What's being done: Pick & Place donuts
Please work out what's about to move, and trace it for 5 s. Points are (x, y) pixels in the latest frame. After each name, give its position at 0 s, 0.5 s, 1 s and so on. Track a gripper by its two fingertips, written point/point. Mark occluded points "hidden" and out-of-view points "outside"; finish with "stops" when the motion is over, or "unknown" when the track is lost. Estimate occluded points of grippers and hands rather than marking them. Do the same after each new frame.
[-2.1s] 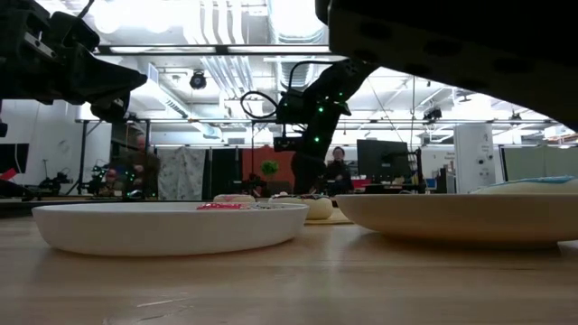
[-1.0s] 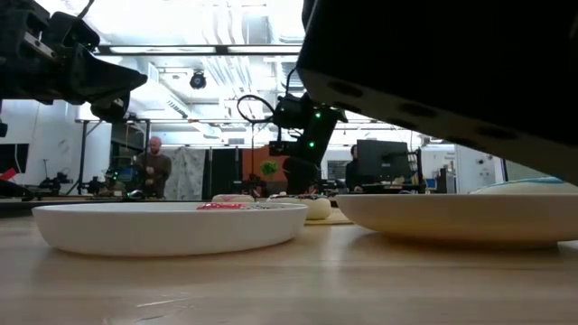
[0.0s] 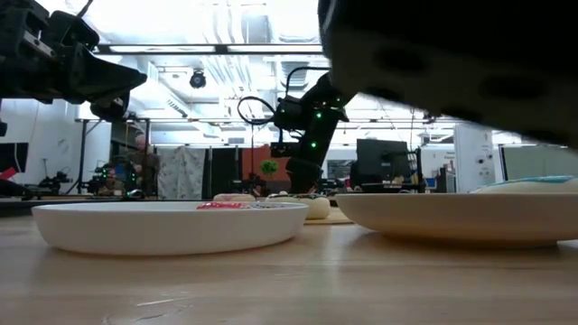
white donut with sprinkles: hidden hidden hidden (248, 134) (235, 115) (219, 87) (196, 61) (187, 89) (188, 156) (176, 173) (179, 196)
robot's right gripper: (289, 211)/(291, 208) (281, 185)/(284, 184) (256, 157)/(259, 157) (243, 134)/(243, 136) (240, 126)/(234, 130) (217, 83)/(208, 95) (195, 53)/(186, 70) (188, 63)/(181, 79) (190, 169)/(182, 171) (168, 171)/(162, 171) (177, 210)/(172, 207)

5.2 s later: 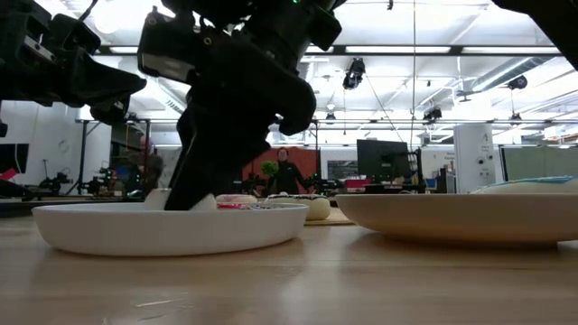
white donut with sprinkles: (181, 205) (187, 209) (188, 209) (186, 217) stops
robot's right gripper: (176, 209)/(170, 206) (183, 212)/(176, 209) (185, 211)/(176, 210) (188, 214)/(177, 212) (186, 181)/(173, 184) (187, 104)/(182, 117) (225, 138)/(221, 145) (254, 144)/(251, 148) (256, 142)/(256, 147) stops

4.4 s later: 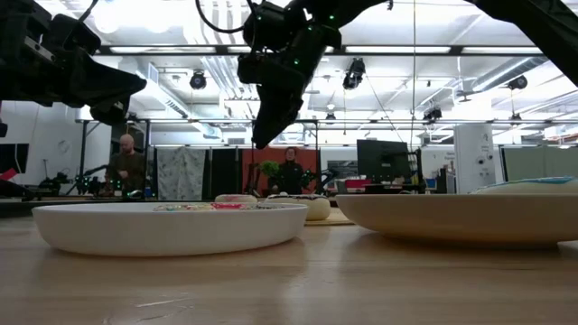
robot's right gripper: (255, 141)/(258, 147) (255, 141)/(258, 148) (270, 144)/(271, 150) (293, 114)/(292, 121) (338, 109)/(334, 115) (356, 77)/(351, 85) (382, 60)/(378, 65) (423, 52)/(423, 52) (451, 48)/(451, 48) (458, 45)/(458, 45) (466, 38)/(466, 38)

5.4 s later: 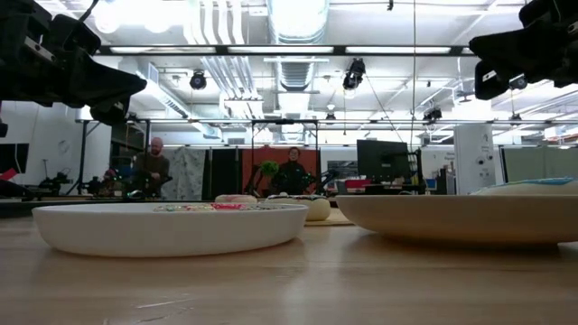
robot's left gripper: (141, 89)/(141, 89) (141, 89)/(141, 89) (141, 89)/(141, 89) (141, 89)/(141, 89) (143, 79)/(143, 79) outside outside outside outside outside outside
robot's right gripper: (469, 44)/(469, 44) (472, 65)/(472, 65) (471, 70)/(471, 70) stops

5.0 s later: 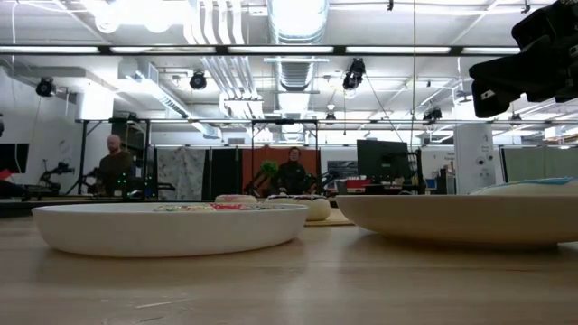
robot's left gripper: outside outside (265, 22)/(272, 18) (268, 48)/(274, 46) (258, 80)/(263, 80) (246, 114)/(248, 114) (243, 142)/(243, 142) (245, 161)/(245, 159) (244, 166)/(243, 164) (241, 176)/(240, 175) (238, 194)/(237, 194)

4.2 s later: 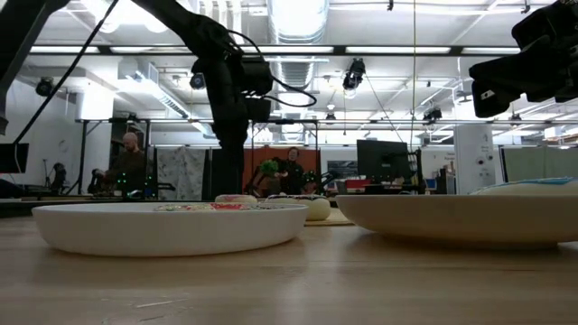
robot's left gripper: (243, 170)/(242, 169) (241, 180)/(240, 180) (238, 195)/(238, 196) (238, 200)/(237, 201) (234, 211)/(234, 212) (234, 211)/(234, 212) (234, 211)/(234, 212) (238, 205)/(238, 206) stops

